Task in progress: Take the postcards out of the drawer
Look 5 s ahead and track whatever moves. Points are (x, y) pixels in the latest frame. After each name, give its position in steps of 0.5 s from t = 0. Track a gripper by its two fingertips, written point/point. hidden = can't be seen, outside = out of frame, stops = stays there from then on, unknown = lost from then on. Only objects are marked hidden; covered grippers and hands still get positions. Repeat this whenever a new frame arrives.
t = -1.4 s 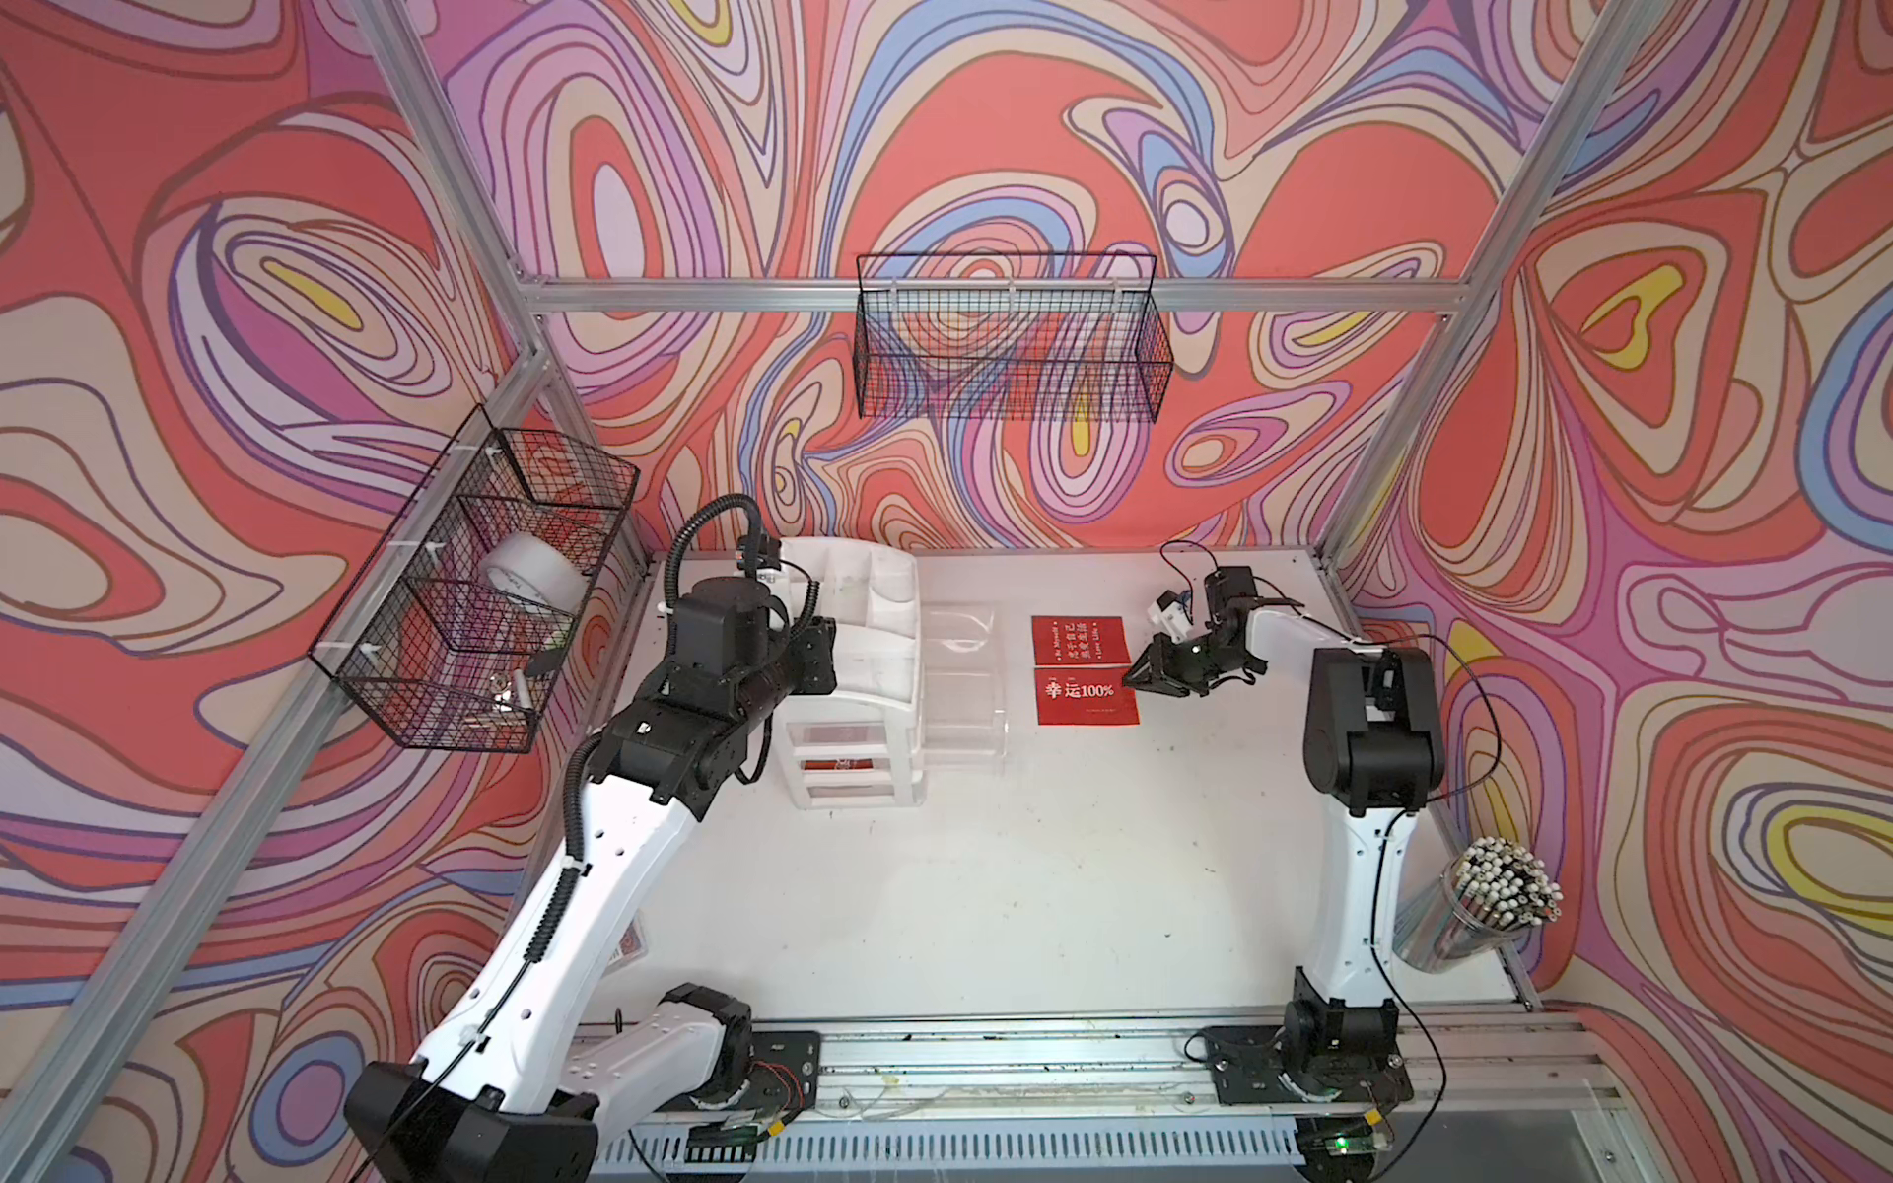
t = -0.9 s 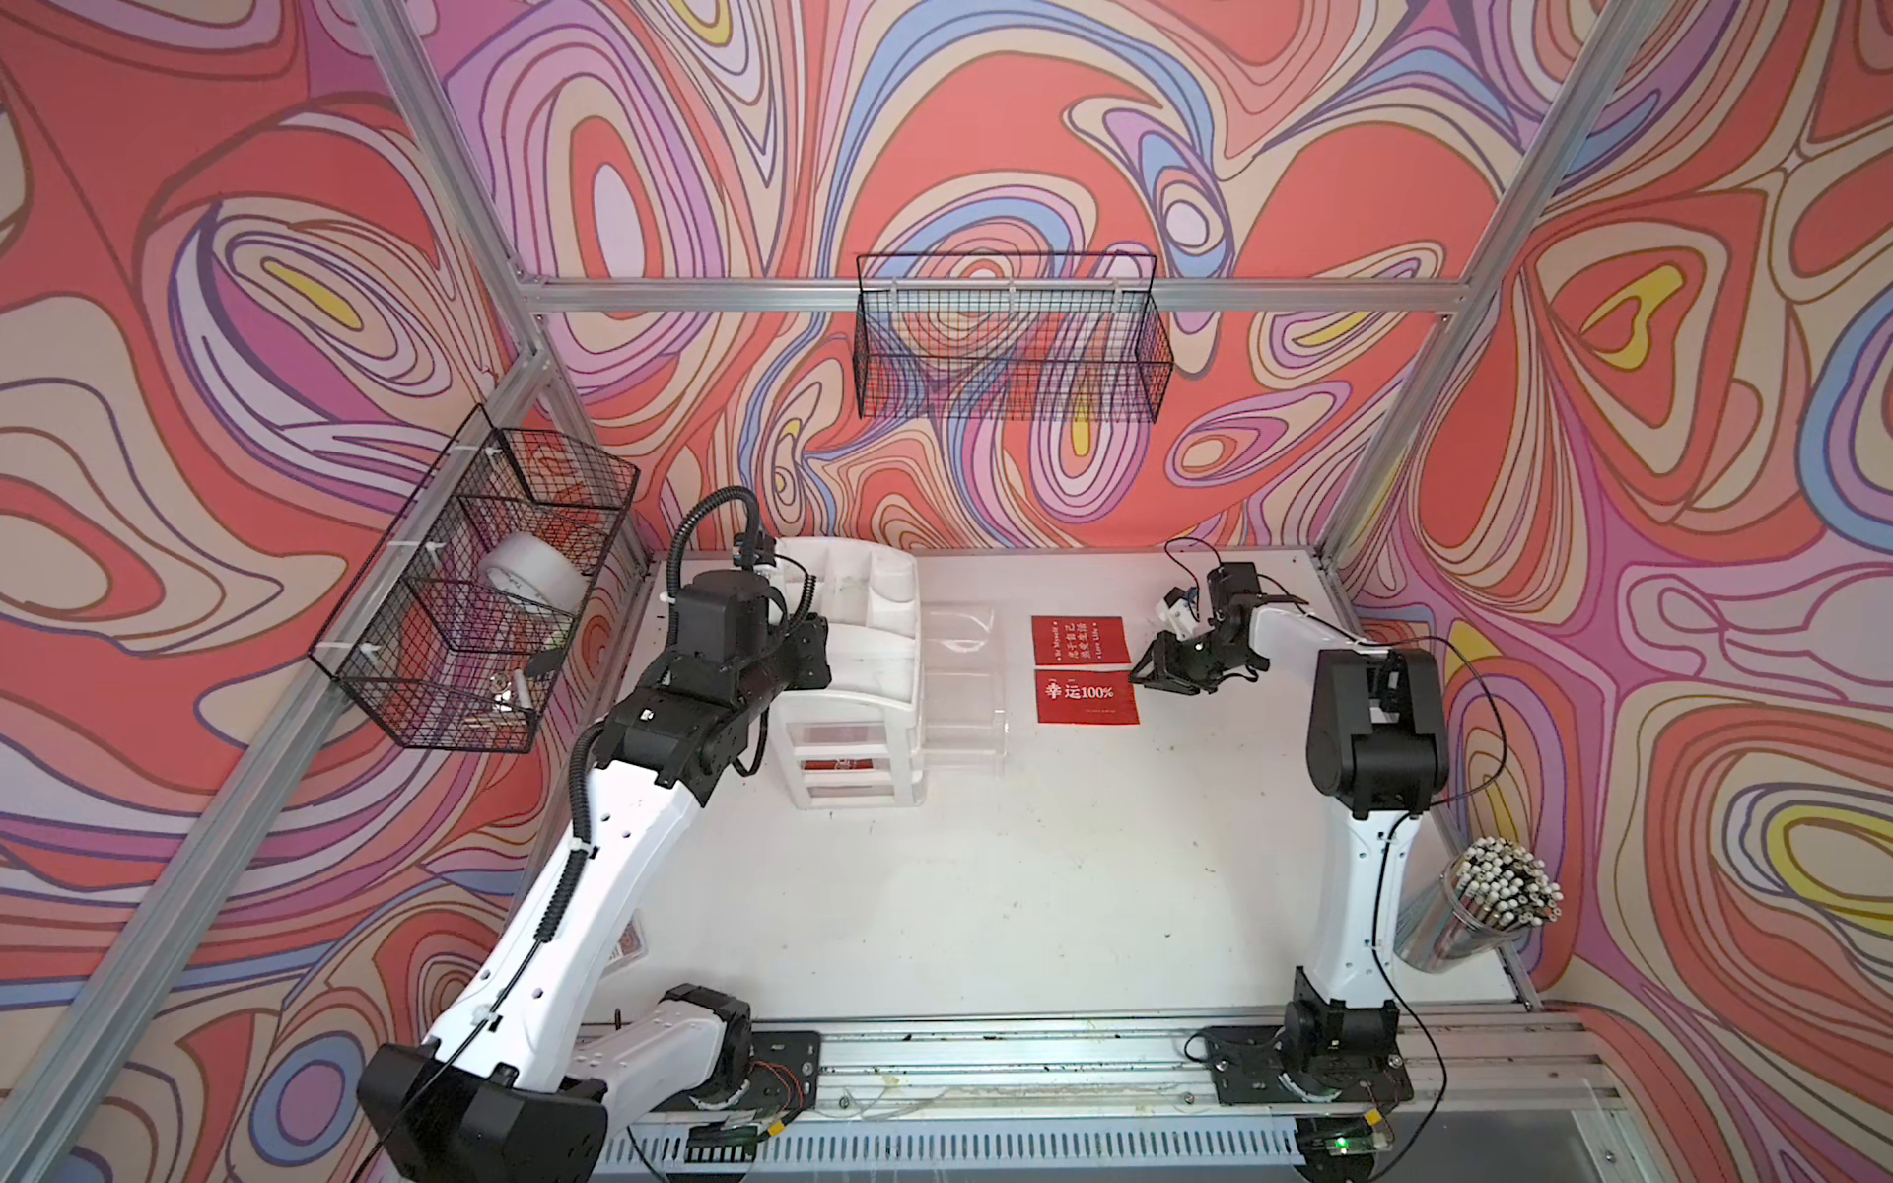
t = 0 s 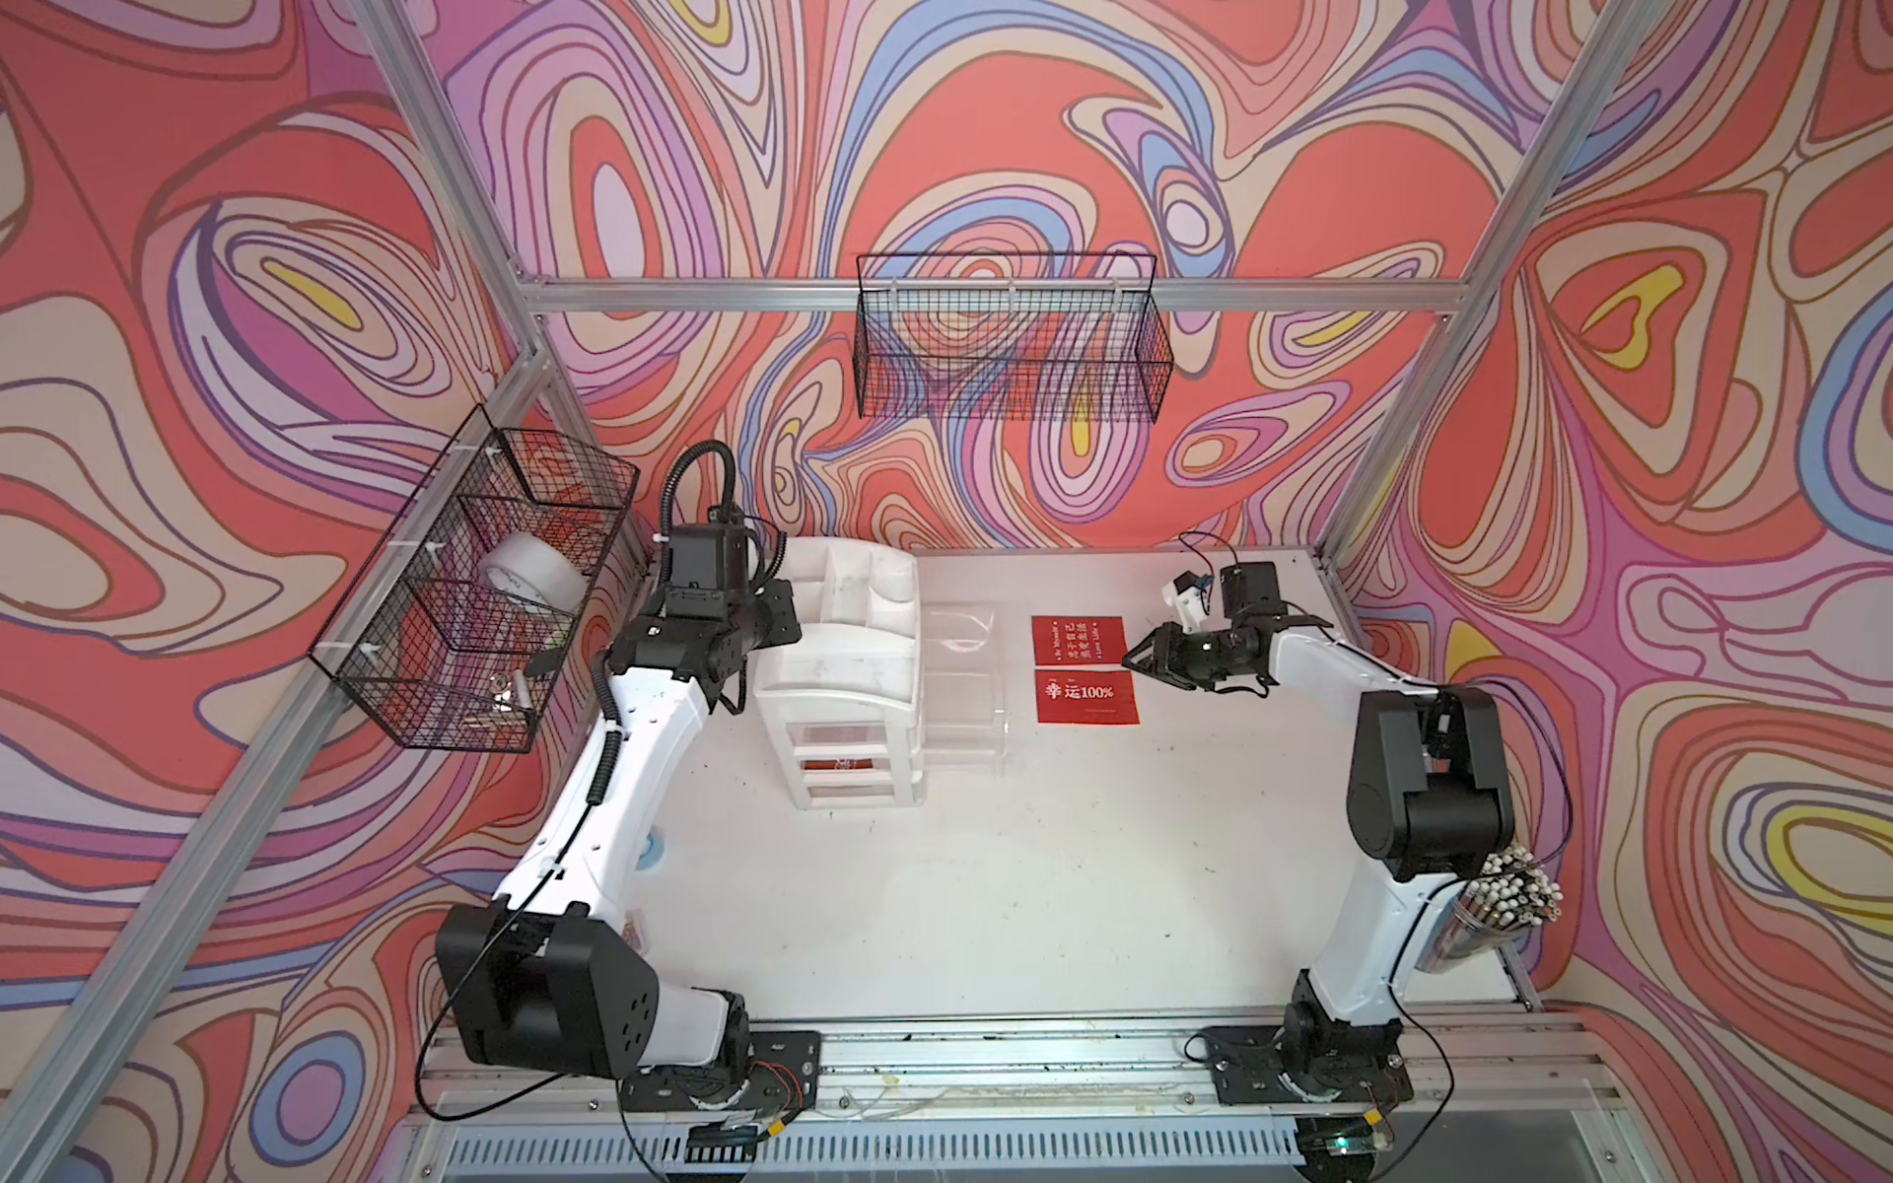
clear plastic drawer: (946, 683) (940, 681) (933, 679) (926, 677) (890, 680) (861, 683) stops
robot's right gripper: (1123, 662)/(1136, 668) (1050, 674)/(1063, 678) (1007, 670)/(1020, 673) (984, 666)/(996, 668) (954, 672)/(967, 674) (926, 686)/(938, 688) (920, 695)/(932, 697) (937, 707)/(950, 712) (932, 700)/(946, 708) (923, 699)/(939, 709) (915, 701)/(928, 714)

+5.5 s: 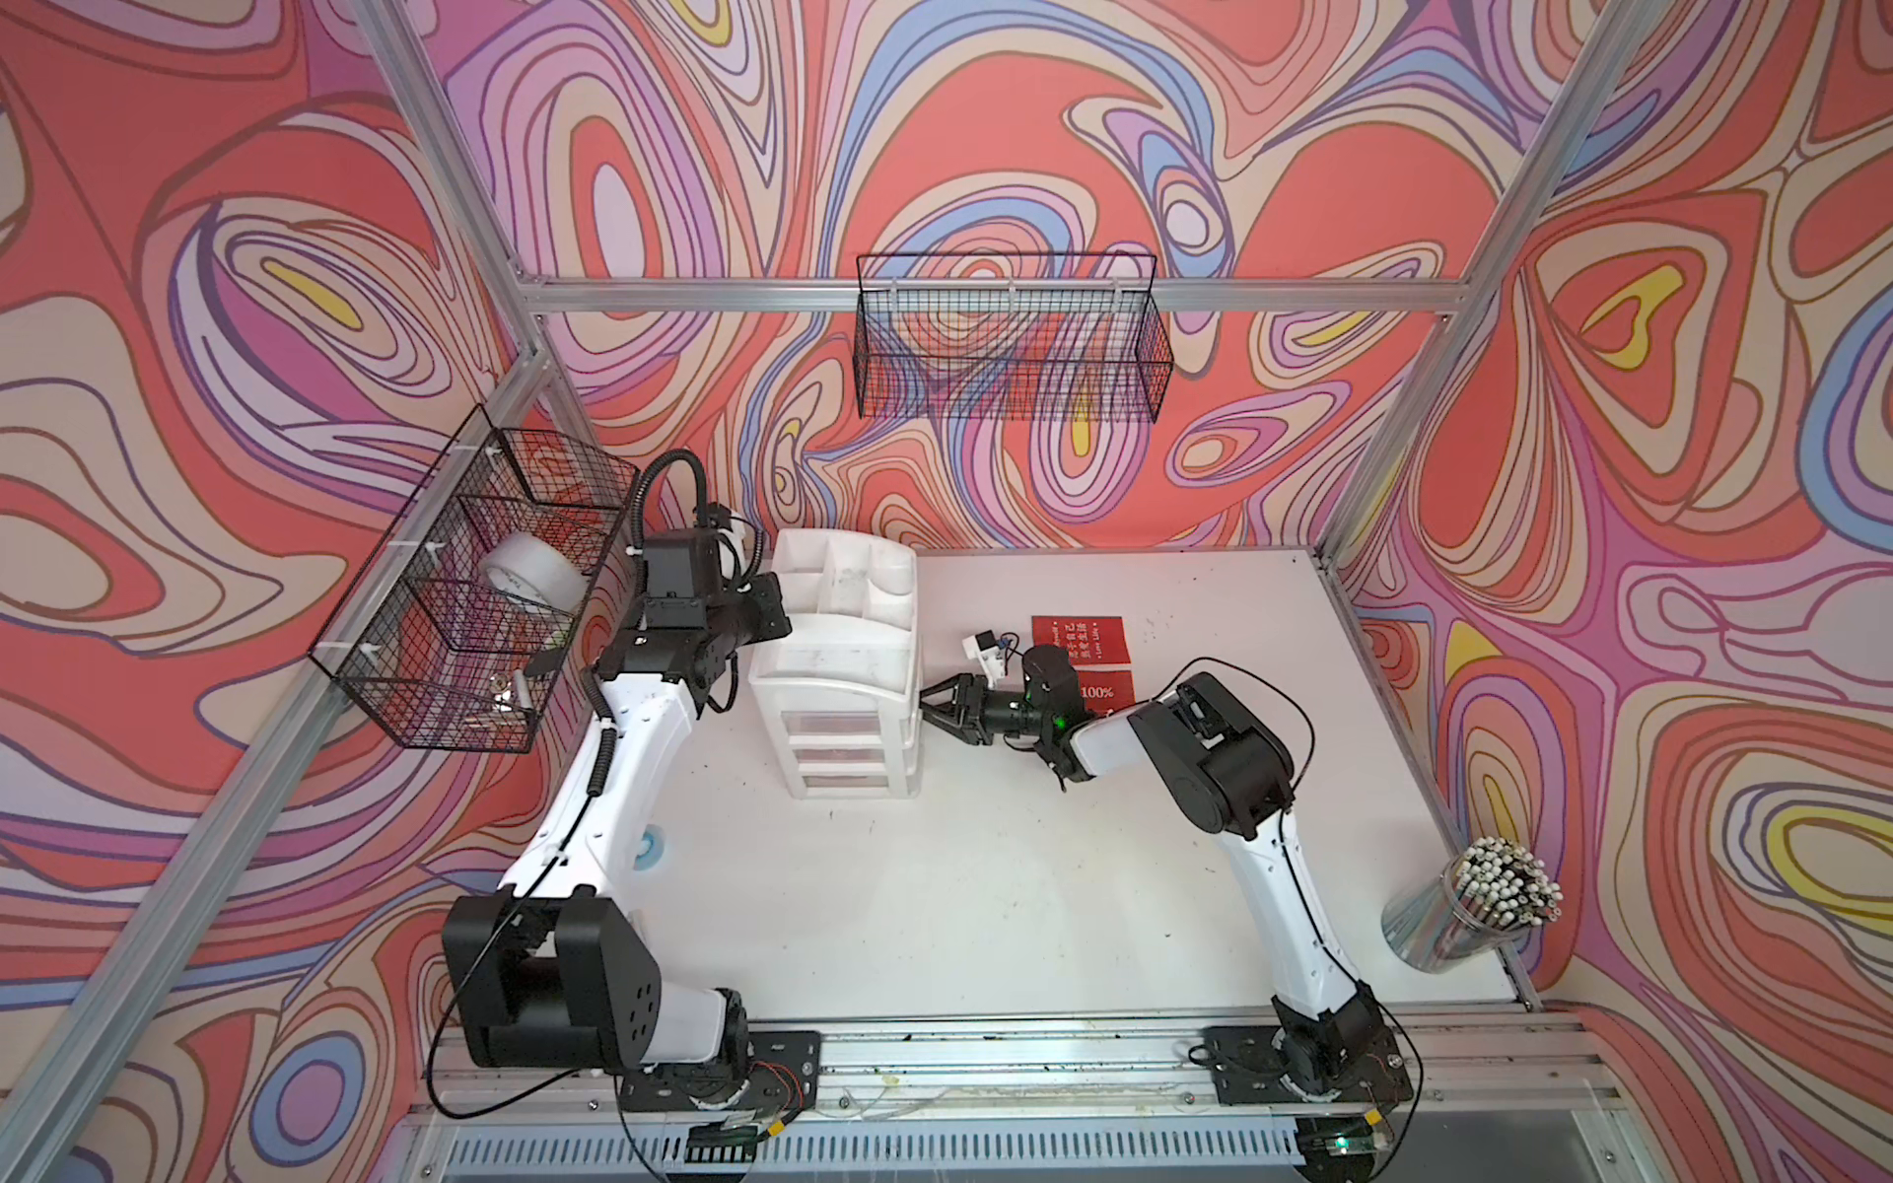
clear plastic drawer: (858, 704) (858, 704) (858, 704) (863, 703) (870, 701) (875, 701) (885, 701) (905, 701) (920, 701) (911, 707) (894, 715)
robot's right gripper: (911, 699)/(921, 714) (910, 695)/(914, 712) (913, 697)/(914, 715) (919, 698)/(920, 715) (927, 693)/(927, 710) (934, 694)/(935, 710) (949, 690)/(950, 705) (966, 687)/(966, 702) (986, 683)/(985, 697) (999, 673)/(997, 686) (986, 665)/(992, 677)

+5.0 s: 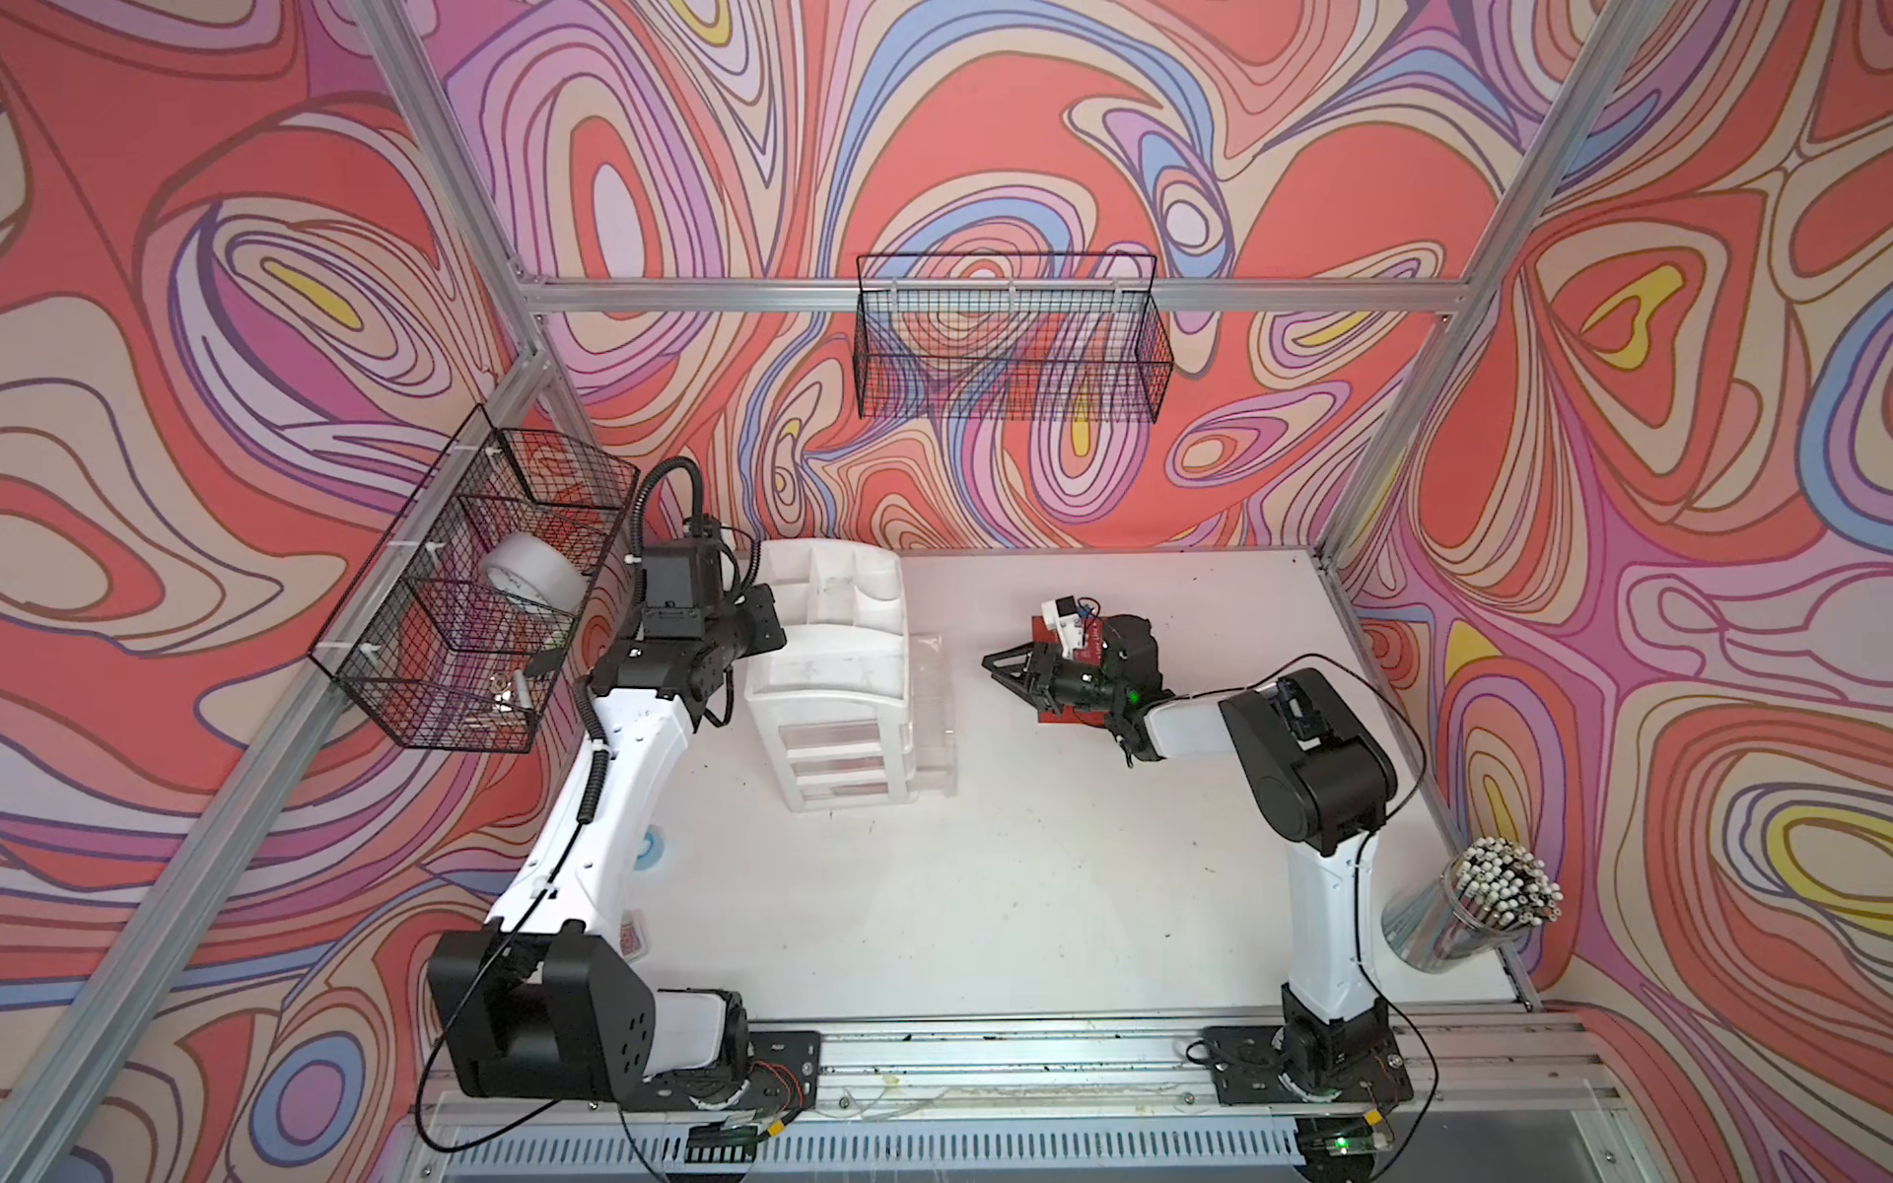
clear plastic drawer: (893, 716) (893, 716) (893, 716) (896, 716) (901, 716) (922, 713) (939, 713) stops
robot's right gripper: (984, 662)/(992, 674) (938, 666)/(958, 670) (948, 691)/(969, 693) (941, 695)/(952, 696) (950, 690)/(954, 690) (971, 685)/(975, 685) (988, 686)/(991, 686) (994, 690)/(996, 690) (1002, 684)/(1004, 684) (1000, 686)/(1015, 686) (988, 669)/(1006, 668)

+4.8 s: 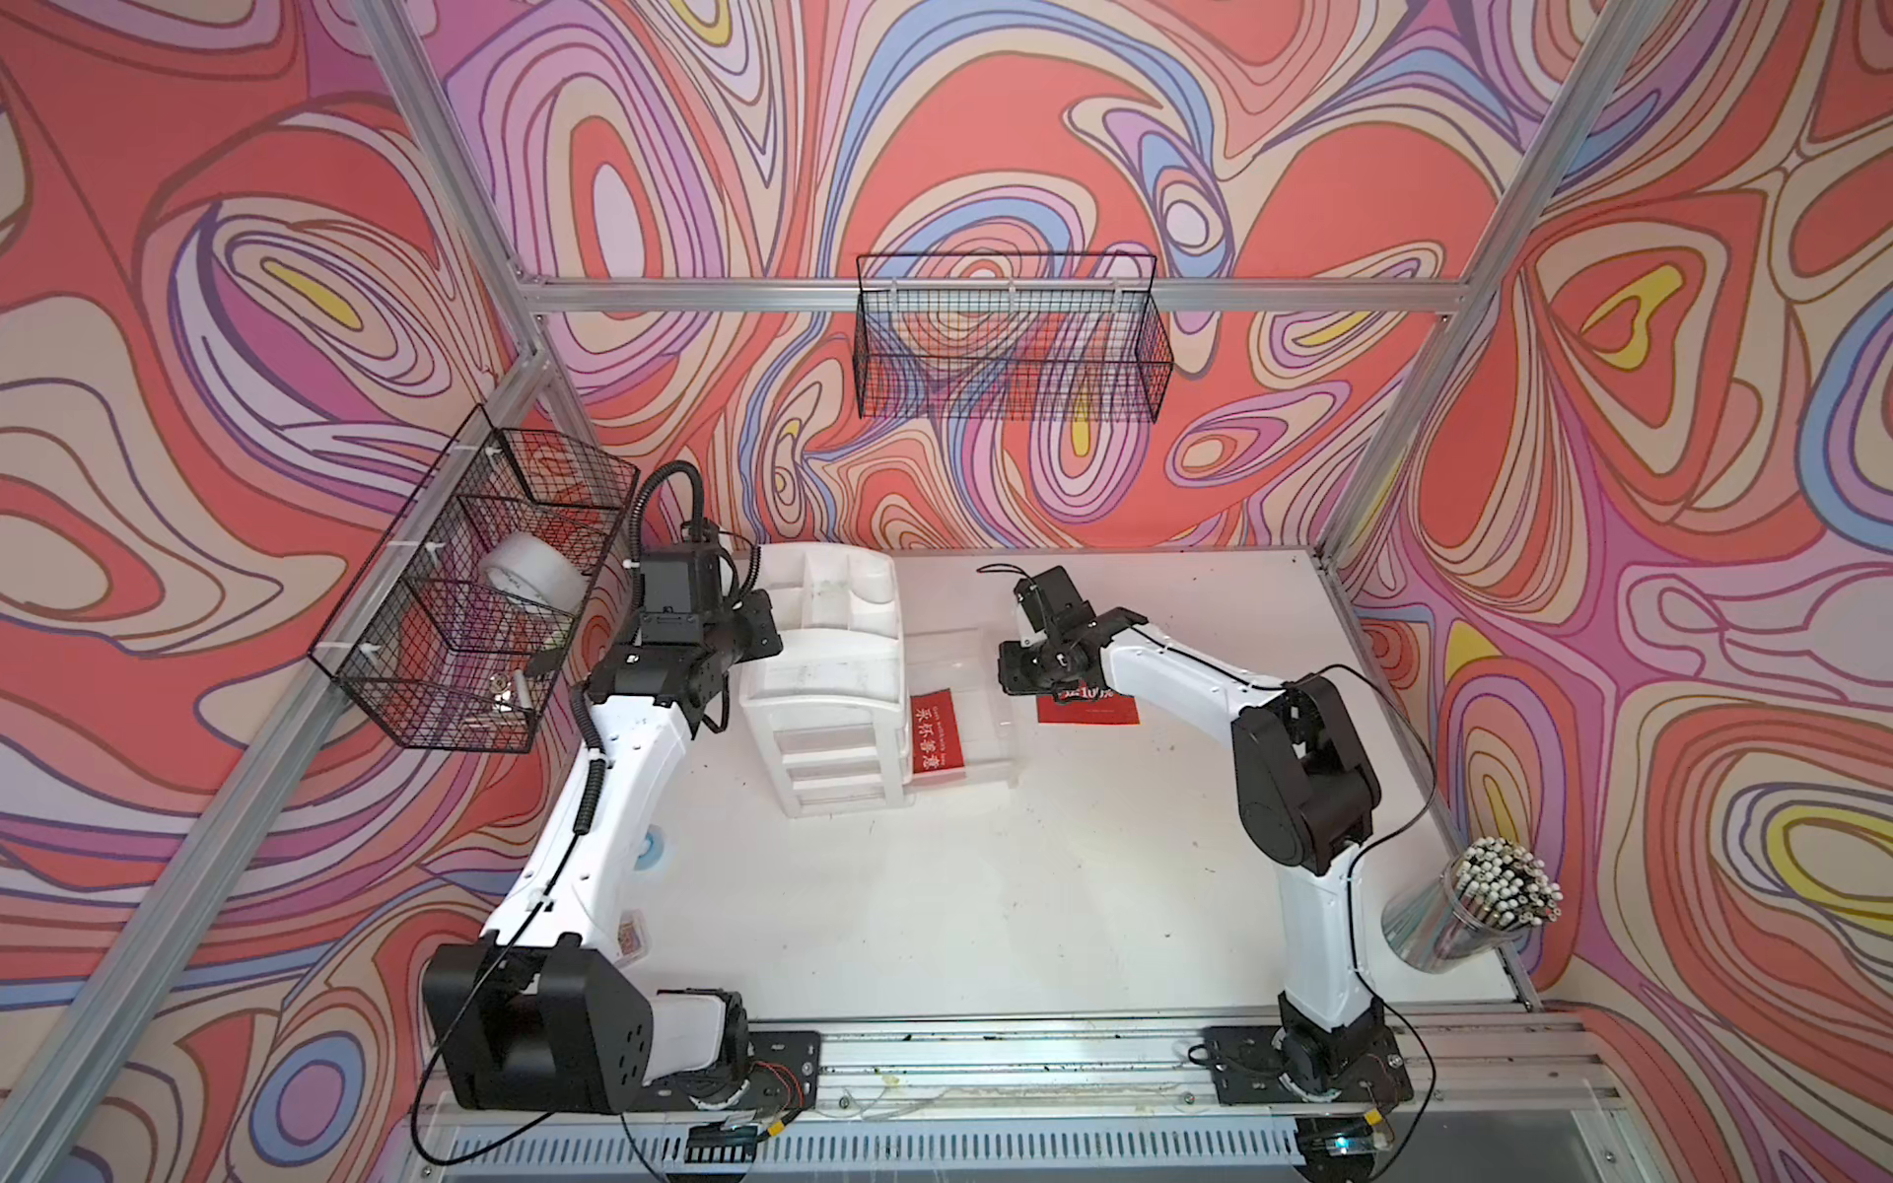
red postcard with white lettering: (932, 731) (932, 732) (932, 733) (932, 731) (929, 731) (924, 726) (923, 725) (928, 718) (946, 695) (991, 643) (1026, 657)
robot's left gripper: (753, 611)/(759, 610) (753, 611)/(759, 610) (753, 611)/(759, 610) (754, 611)/(760, 610) (751, 611)/(757, 610) (751, 611)/(757, 610) (751, 611)/(757, 610) (745, 612)/(760, 609) (736, 599)/(759, 594) (779, 590)/(799, 588) (918, 625)/(935, 634)
robot's right gripper: (1001, 678)/(1018, 677) (956, 686)/(973, 684) (943, 720)/(965, 717) (937, 727)/(958, 725) (928, 725)/(947, 724) (919, 717)/(935, 716) (923, 718)/(926, 718) (928, 716)/(928, 716) (951, 678)/(951, 678) (998, 612)/(998, 612) (1032, 640)/(1033, 639)

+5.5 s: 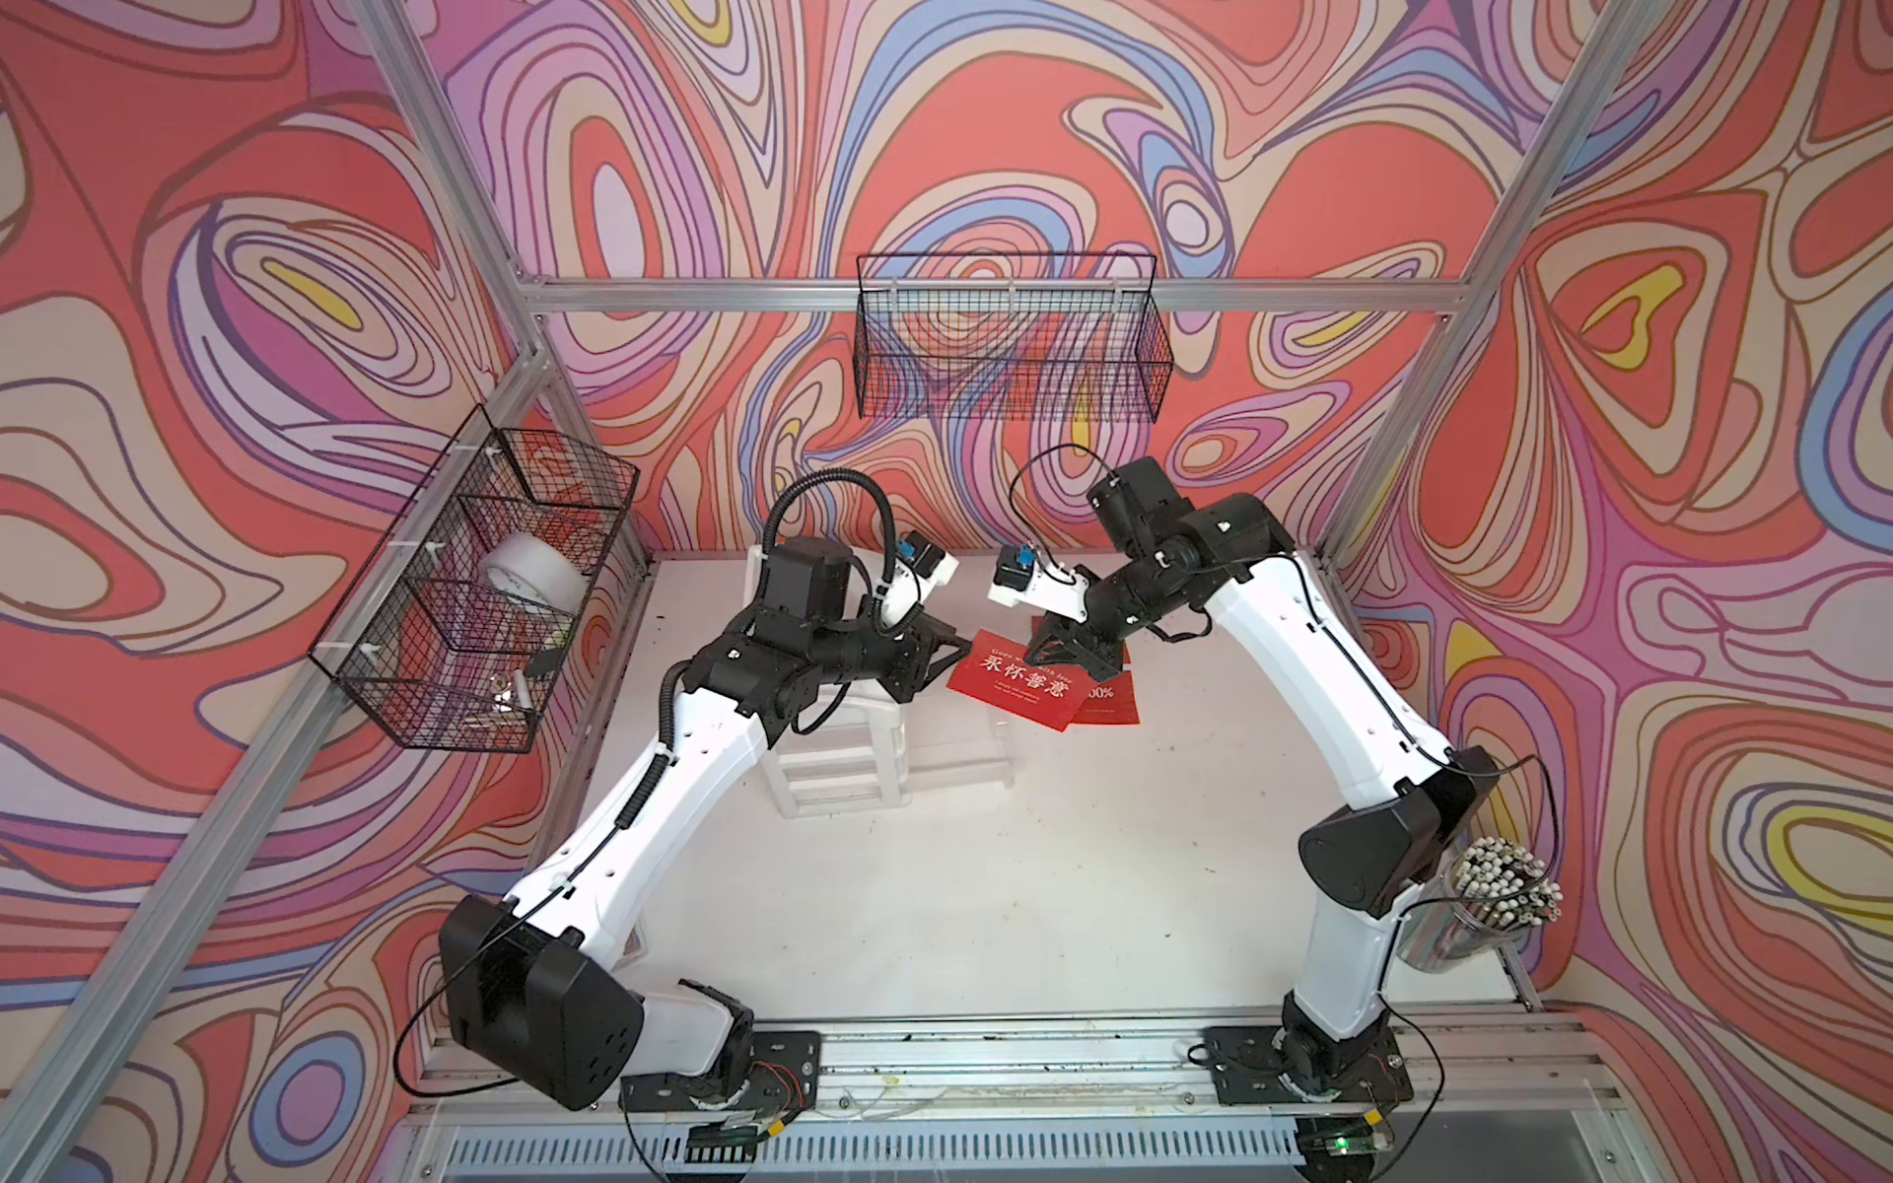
red postcard with white lettering: (1017, 683) (1017, 678) (1009, 669) (995, 650) (1017, 616) (1028, 600) (1032, 597) (1042, 597) (1082, 614) (1102, 697) (1099, 745)
robot's left gripper: (958, 633)/(971, 646) (981, 652)/(988, 661) (990, 663)/(990, 663) (975, 644)/(975, 644) (993, 611)/(993, 611) (1000, 600)/(1000, 600) (995, 597)/(995, 597) (981, 593)/(995, 597) (950, 583)/(970, 588) (902, 613)/(926, 617) (880, 617)/(908, 620)
robot's right gripper: (1030, 661)/(1030, 660) (1026, 662)/(1026, 661) (1026, 657)/(1027, 646) (1078, 605)/(1092, 589) (1061, 601)/(1073, 596) (1054, 597)/(1058, 593) (1056, 594)/(1057, 593) (1059, 600)/(1060, 600) (1113, 604)/(1113, 604) (1129, 689)/(1129, 689) (1124, 740)/(1125, 741)

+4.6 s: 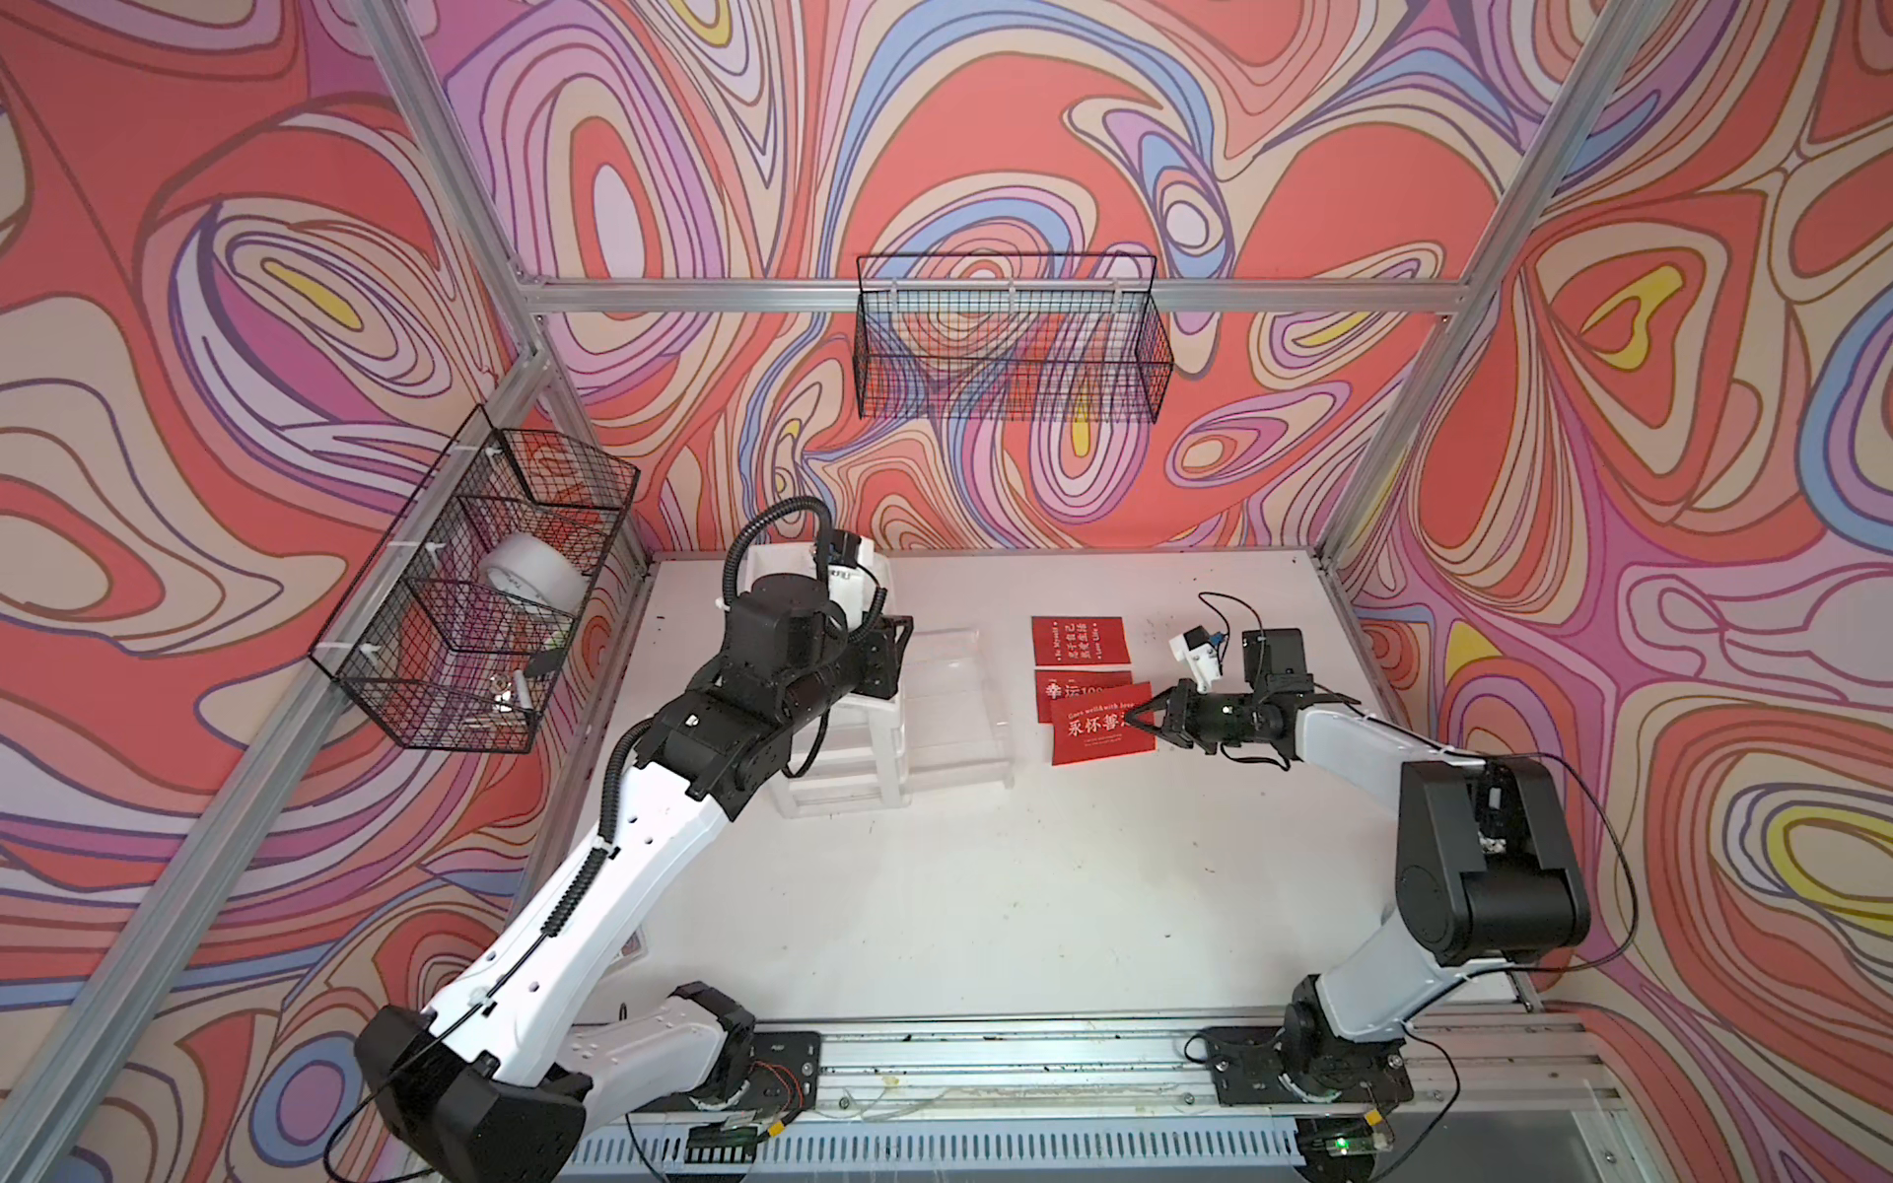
red postcard with white lettering: (1103, 725) (1097, 751) (1095, 755) (1101, 760) stops
robot's left gripper: (888, 617)/(914, 621) (879, 619)/(907, 622) (872, 621)/(900, 623) (853, 623)/(885, 625) (832, 624)/(866, 625) (750, 630)/(786, 625) (729, 642)/(764, 635) (740, 644)/(767, 639) (747, 655)/(763, 652) (753, 655)/(760, 654) (770, 642)/(776, 641)
robot's right gripper: (1127, 716)/(1127, 716) (1122, 747)/(1123, 747) (1120, 752)/(1125, 757) (1123, 755)/(1135, 763) (1131, 754)/(1147, 763) (1134, 750)/(1154, 759) (1138, 755)/(1161, 765) (1139, 724)/(1162, 733) (1062, 707)/(1079, 711) (1009, 708)/(1023, 711) (985, 709)/(999, 712)

